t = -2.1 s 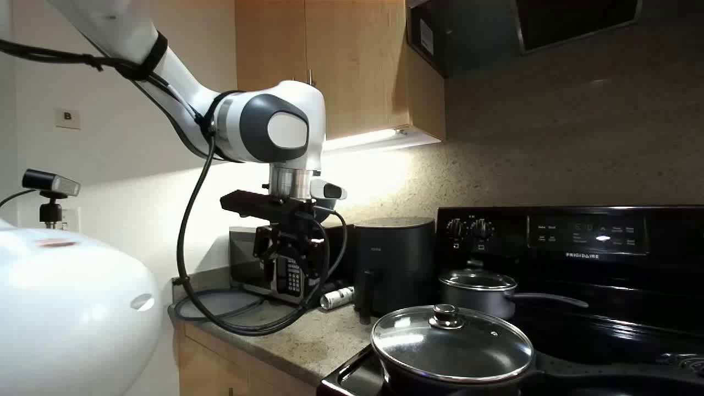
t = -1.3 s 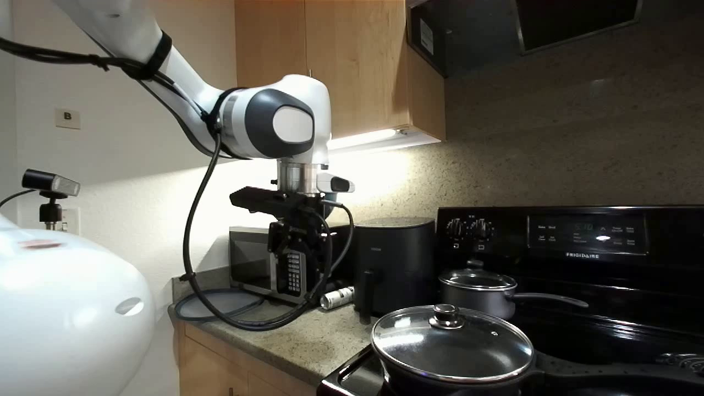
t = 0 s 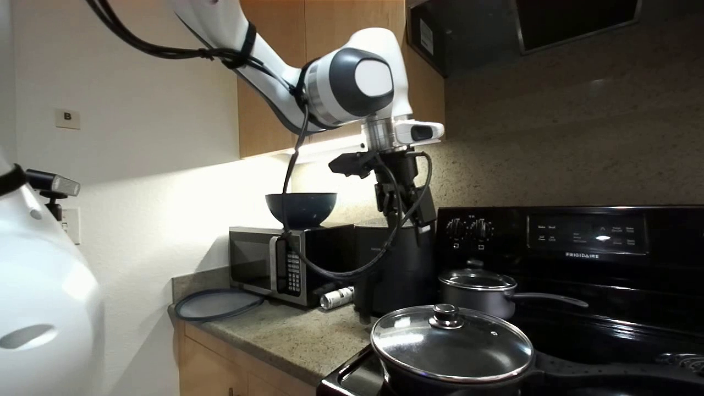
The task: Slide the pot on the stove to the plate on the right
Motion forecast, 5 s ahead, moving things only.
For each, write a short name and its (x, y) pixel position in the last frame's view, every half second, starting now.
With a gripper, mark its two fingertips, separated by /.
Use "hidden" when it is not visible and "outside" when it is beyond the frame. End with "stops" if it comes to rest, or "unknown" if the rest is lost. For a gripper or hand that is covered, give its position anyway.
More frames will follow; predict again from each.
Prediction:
gripper: (421, 246)/(395, 235) (464, 233)/(441, 223) (478, 241)/(457, 229) (516, 263)/(496, 249) (521, 266)/(501, 252) (542, 280)/(518, 267) (561, 283)/(534, 270) (563, 282)/(536, 269) (558, 288)/(536, 272) (543, 299)/(535, 288) (534, 296)/(529, 287)

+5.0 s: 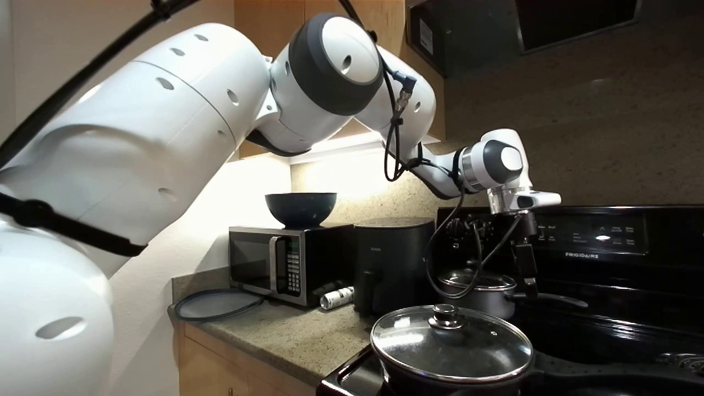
small gray saucepan with glass lid: (483, 294) (483, 294) (483, 294) (483, 294) (483, 294) (486, 295) (493, 297) stops
gripper: (534, 296)/(529, 287) (538, 304)/(543, 293) (541, 302)/(548, 291) (549, 310)/(556, 299) (551, 318)/(555, 310) (559, 320)/(560, 318) (594, 358)/(594, 358) (603, 367)/(604, 366) (592, 342)/(598, 334) (553, 324)/(559, 314) (556, 328)/(561, 319)

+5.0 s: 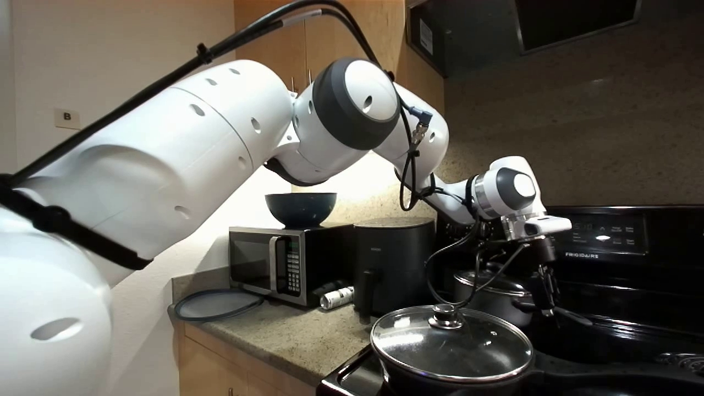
small gray saucepan with glass lid: (497, 298) (503, 300) (522, 309) (527, 311) (528, 311) (528, 311) (528, 311) (529, 311) (531, 312) (533, 313) (562, 322)
gripper: (556, 328)/(561, 319) (575, 328)/(578, 324) (639, 365)/(639, 365) (685, 390)/(687, 390) (681, 391)/(691, 386) (676, 386)/(691, 378) (670, 351)/(683, 329) (664, 348)/(672, 323) (610, 331)/(614, 311) (606, 335)/(609, 325) (650, 346)/(655, 337)

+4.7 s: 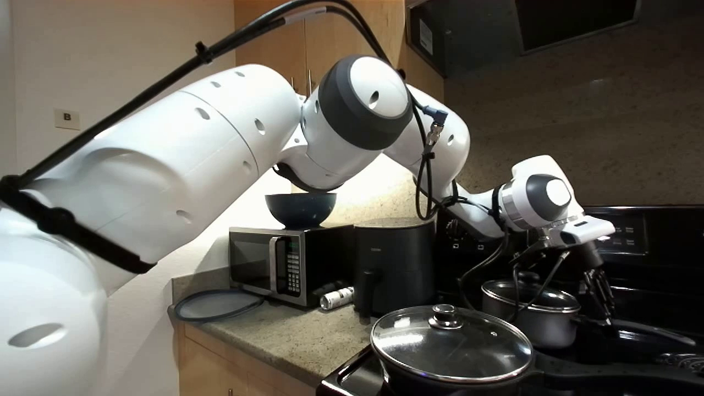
small gray saucepan with glass lid: (535, 314) (583, 327) (613, 333) (621, 334) (663, 339) (679, 343) (694, 346) (699, 343) (698, 337) stops
gripper: (616, 336)/(619, 327) (690, 362)/(698, 352) outside outside outside outside outside outside outside outside outside

